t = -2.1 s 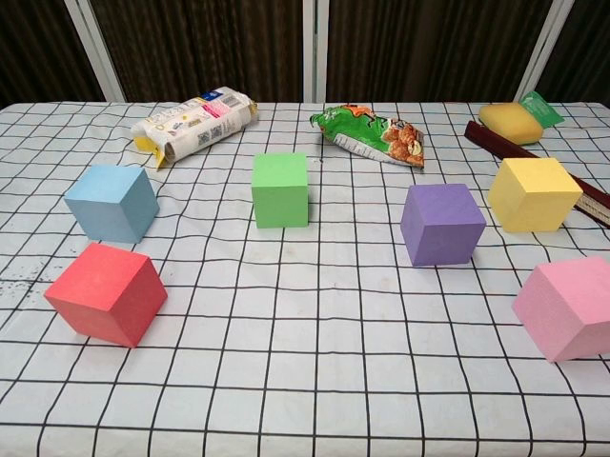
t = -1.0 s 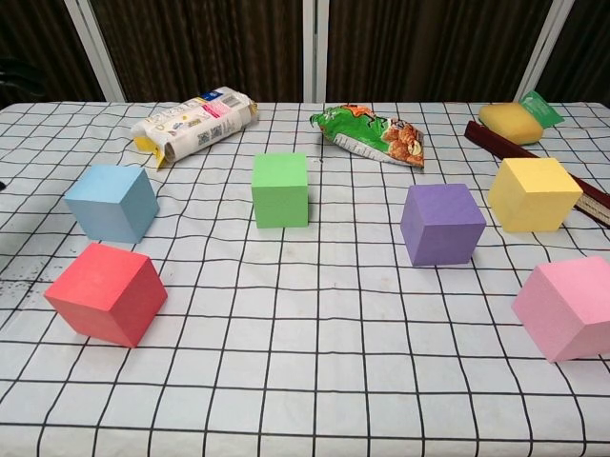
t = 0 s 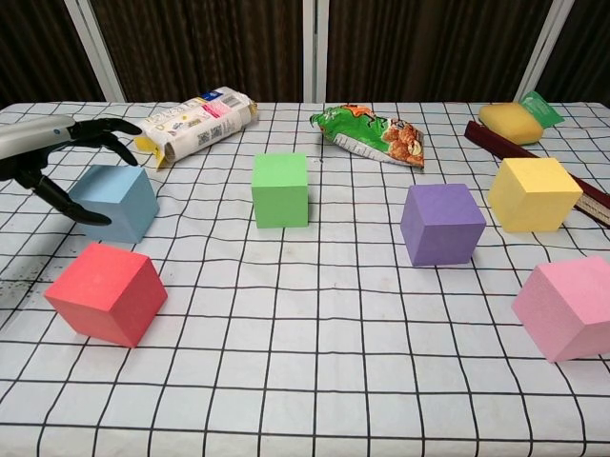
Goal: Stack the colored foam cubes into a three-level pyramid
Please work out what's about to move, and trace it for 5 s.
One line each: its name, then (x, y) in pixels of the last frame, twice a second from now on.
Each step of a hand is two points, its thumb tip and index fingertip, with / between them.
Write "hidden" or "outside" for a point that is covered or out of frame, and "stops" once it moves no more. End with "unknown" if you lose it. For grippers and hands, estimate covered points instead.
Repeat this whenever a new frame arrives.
blue foam cube: (112, 203) (117, 203) (171, 177) (211, 188) (217, 190) (224, 190) stops
left robot hand: (109, 222)/(135, 165) (128, 215)/(132, 168) (184, 188)/(184, 139) (227, 195)/(223, 152) (234, 199)/(228, 155) (241, 200)/(234, 155) (246, 201)/(237, 156) (248, 204)/(240, 157) (245, 209)/(243, 156) (215, 195)/(220, 137) (118, 162)/(126, 86)

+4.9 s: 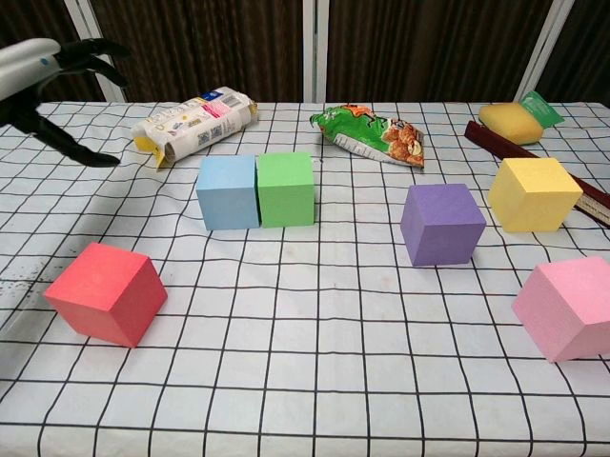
purple foam cube: (441, 225) (441, 225) (441, 225) (441, 225) (423, 169) (372, 177) (351, 182) (342, 186) (341, 186) stops
right robot hand: outside (547, 177)/(504, 75) (489, 231)/(449, 148) (454, 251)/(427, 186) (424, 190)/(413, 129) (374, 195)/(358, 141) (353, 199)/(339, 147) (342, 203)/(329, 150) (340, 203)/(327, 150) stops

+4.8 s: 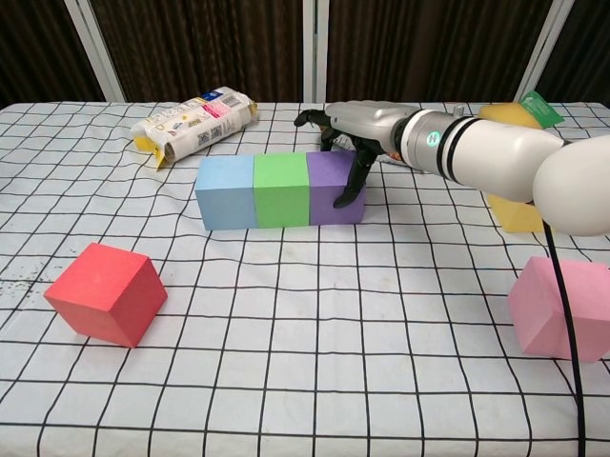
right robot hand: (335, 206)/(324, 153) (335, 204)/(325, 151) (333, 204)/(322, 152) (332, 205)/(321, 153) (331, 206)/(321, 155) (330, 209)/(320, 157) (333, 211)/(316, 157) (346, 185)/(319, 121) (376, 167)/(346, 97) (375, 171)/(348, 107) (360, 176)/(333, 112)

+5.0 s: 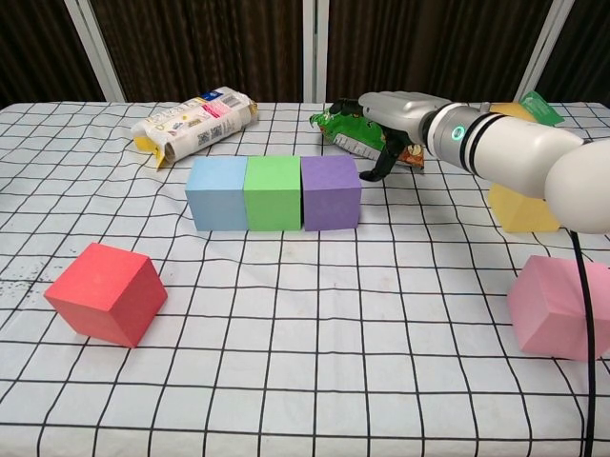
red foam cube: (108, 294) (108, 294) (108, 294) (108, 294) (108, 294) (108, 294) (108, 294) (94, 255) (81, 127) (161, 115) (203, 134)
left robot hand: outside outside outside outside outside (34, 316)/(107, 223) (63, 321)/(122, 241) (72, 279)/(108, 211) (68, 138)/(65, 80) (159, 121)/(154, 70) (203, 142)/(203, 92)
right robot hand: (360, 176)/(333, 112) (359, 179)/(330, 112) (359, 180)/(331, 110) (368, 160)/(345, 87) (435, 78)/(436, 17) (516, 56)/(534, 1) (554, 65)/(580, 0) (565, 66)/(595, 0) (588, 63)/(607, 0) outside outside

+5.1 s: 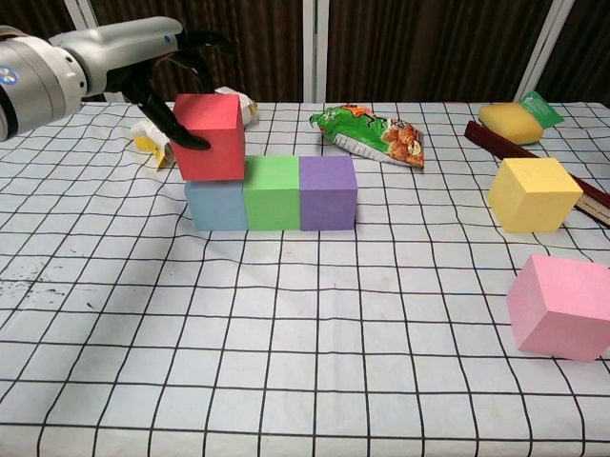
red foam cube: (209, 137) (214, 143) (215, 147) (215, 148) (215, 148) (215, 148) (215, 148) (214, 148) (217, 131) (236, 136) (243, 140)
left robot hand: (209, 146)/(209, 96) (211, 150)/(218, 102) (208, 140)/(222, 100) (103, 130)/(122, 60) outside outside outside outside outside outside outside
right robot hand: outside outside outside (569, 59)/(596, 0) (390, 72)/(391, 0) (249, 145)/(232, 63) (224, 161)/(224, 95) (220, 158)/(229, 108) (226, 140)/(234, 88) (247, 143)/(248, 94) (256, 147)/(253, 99)

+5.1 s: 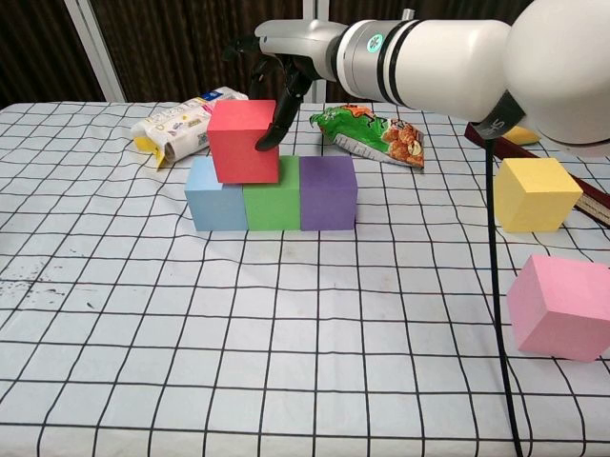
red foam cube: (244, 141) (238, 145) stops
right robot hand: (257, 148)/(254, 100) (251, 152)/(247, 105) (249, 154)/(247, 108) (248, 153)/(246, 108) (247, 154)/(244, 108) (248, 157)/(243, 108) (258, 153)/(242, 90) (334, 134)/(311, 50) (579, 178)/(534, 71) (608, 290)/(605, 187) (608, 319)/(599, 213)

